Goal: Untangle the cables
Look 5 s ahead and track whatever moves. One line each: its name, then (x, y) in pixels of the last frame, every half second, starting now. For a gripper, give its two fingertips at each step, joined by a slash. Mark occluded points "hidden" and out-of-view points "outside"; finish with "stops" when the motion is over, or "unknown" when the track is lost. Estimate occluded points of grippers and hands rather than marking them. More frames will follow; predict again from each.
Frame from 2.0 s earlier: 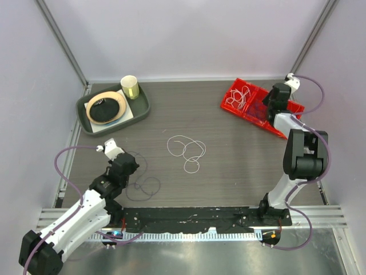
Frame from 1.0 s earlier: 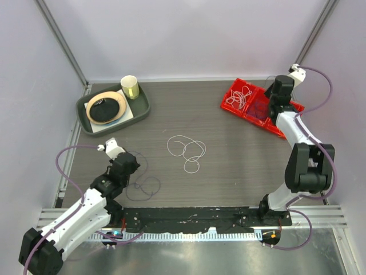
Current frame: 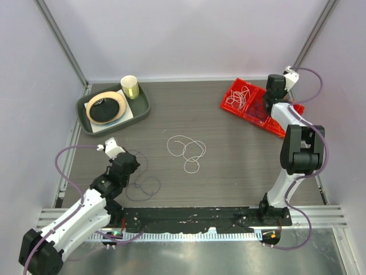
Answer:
purple cable: (142, 179) (142, 179) (142, 179) (143, 177) (155, 172) (168, 169) (172, 170) (171, 170) (169, 170) (168, 163) (212, 114)
robot's left gripper: (133, 156)/(134, 156) (133, 157)/(133, 157) (132, 157)/(133, 156) (136, 155)/(136, 154) (167, 135)/(168, 135) (175, 133)/(177, 132) (130, 171)/(149, 163) (117, 180)/(134, 168) (117, 181)/(134, 169) (119, 179)/(135, 167) (120, 177)/(136, 165)
robot's right gripper: (274, 96)/(274, 96) (266, 96)/(266, 96) (264, 107)/(264, 107) (266, 81)/(276, 90) (239, 116)/(253, 120) (214, 137)/(225, 131) (172, 156)/(185, 147) (163, 168)/(176, 159) (166, 158)/(166, 158) (171, 146)/(171, 146) (209, 70)/(209, 70)

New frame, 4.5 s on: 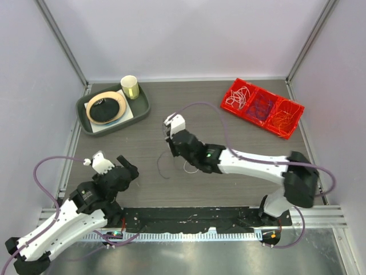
purple cable: (168, 160) (216, 110) (257, 70) (265, 77) (268, 85) (264, 97) (261, 104) (260, 107) stops
robot's left gripper: (119, 179)/(135, 167) (120, 177)/(136, 165) (120, 173)/(137, 162) (124, 168)/(141, 158) (126, 164)/(143, 154) (126, 164)/(144, 154) (126, 164)/(143, 153) (125, 164)/(142, 154) (125, 164)/(142, 154) (127, 164)/(144, 154) (141, 162)/(159, 154)
robot's right gripper: (170, 141)/(170, 141) (217, 62)/(217, 62) (267, 29)/(267, 29) (284, 37)/(284, 37) (293, 36)/(293, 36) (275, 71)/(275, 71) (265, 86)/(265, 86) (258, 101)/(258, 101) (256, 109)/(257, 110) (261, 85)/(271, 90) (208, 127)/(222, 127)

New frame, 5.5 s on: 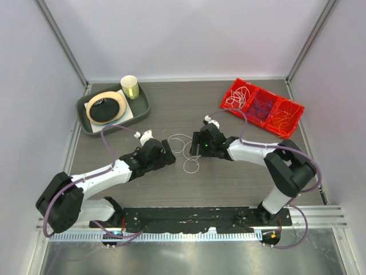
white cable: (188, 151) (185, 152) (210, 117) (229, 93) (234, 93) (234, 94) (234, 95) stops
robot's left gripper: (157, 164)/(174, 157) (154, 162)/(171, 156) (151, 163)/(167, 156) (149, 163)/(166, 156) (147, 164)/(165, 158) (147, 165)/(165, 159) (148, 164)/(165, 159) (150, 165)/(168, 160) (151, 164)/(169, 159) (152, 163)/(170, 158) (144, 159)/(163, 154)
robot's right gripper: (192, 152)/(205, 153) (200, 147)/(200, 147) (214, 114)/(214, 114) (249, 71)/(249, 71) (255, 72)/(255, 72) (247, 80)/(247, 80) (248, 94)/(248, 94) (254, 93)/(254, 93) (247, 92)/(247, 92) (241, 79)/(256, 83) (252, 112)/(270, 120)

